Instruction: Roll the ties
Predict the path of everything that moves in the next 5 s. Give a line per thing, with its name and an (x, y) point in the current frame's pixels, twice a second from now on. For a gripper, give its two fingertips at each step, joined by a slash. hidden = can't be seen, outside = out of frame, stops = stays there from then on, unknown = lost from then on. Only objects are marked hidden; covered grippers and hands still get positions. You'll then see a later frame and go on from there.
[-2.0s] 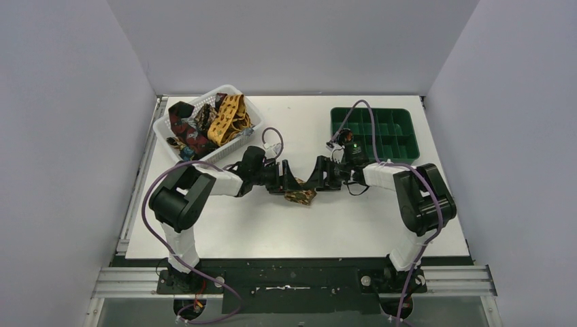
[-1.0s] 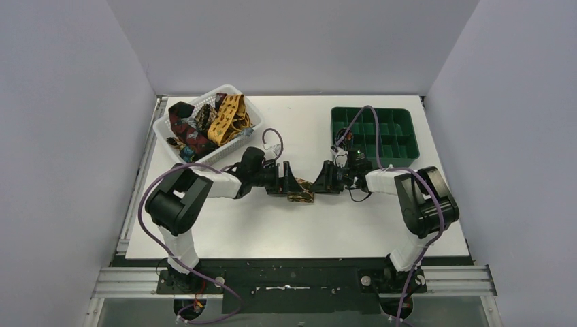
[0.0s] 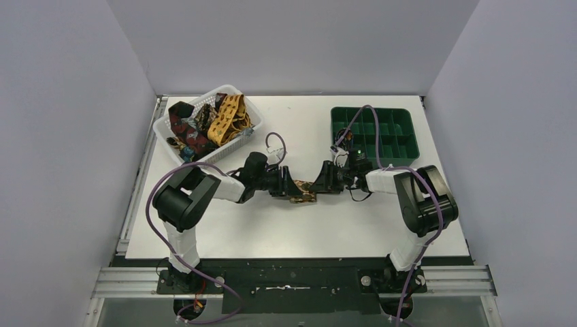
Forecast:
gold patterned rolled tie: (304, 191) (298, 197) (289, 211) (290, 213) (291, 212) (291, 211) (290, 208) (290, 206) (289, 203) (293, 186) (327, 159)
robot's left gripper: (298, 194)/(302, 194) (294, 197)/(298, 199) (282, 210)/(286, 214) (283, 207)/(287, 213) (285, 210)/(288, 216) (284, 208)/(287, 214) (286, 205)/(289, 212) (285, 201)/(289, 208) (284, 199)/(288, 206) (271, 186)/(288, 208) (244, 177)/(269, 186)
robot's right gripper: (309, 190)/(316, 191) (308, 180)/(320, 177) (304, 199)/(304, 180) (297, 215)/(292, 191) (294, 213)/(285, 188) (296, 218)/(285, 195) (292, 219)/(285, 198) (290, 214)/(286, 204) (289, 211)/(287, 203) (291, 203)/(291, 195) (318, 149)/(326, 146)

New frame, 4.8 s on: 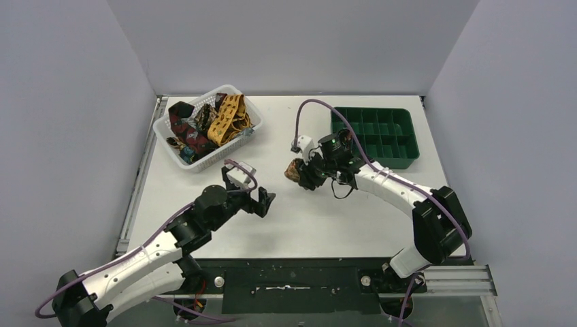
gold patterned rolled tie: (297, 171) (363, 145) (364, 145) (362, 145) (358, 145) stops
robot's right gripper: (300, 182)/(305, 176) (357, 135)/(366, 136) (359, 142)/(367, 143) (357, 148)/(365, 148) (355, 151)/(363, 151) (354, 152)/(362, 152) (350, 149)/(366, 149) (349, 147)/(368, 146) (348, 146)/(367, 145) (353, 139)/(365, 139) (355, 143)/(362, 144)

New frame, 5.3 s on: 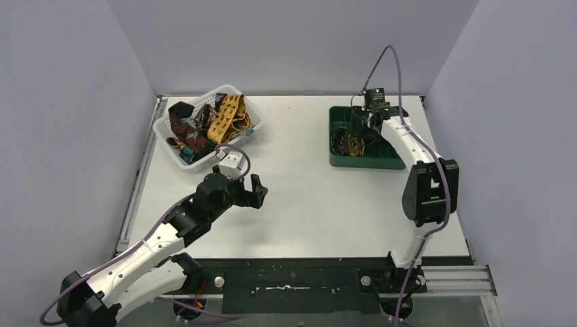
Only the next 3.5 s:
robot's left gripper: (241, 182)/(267, 188) (233, 171)/(259, 175) (220, 168)/(247, 170) (219, 169)/(245, 171) (219, 171)/(245, 172) (219, 173)/(245, 174) (213, 172)/(240, 172) (177, 160)/(205, 150)
robot's right gripper: (354, 137)/(367, 137) (363, 114)/(392, 119) (348, 137)/(368, 141) (337, 135)/(348, 136) (343, 137)/(351, 138) (344, 141)/(346, 141) (340, 130)/(359, 132) (355, 112)/(384, 112)

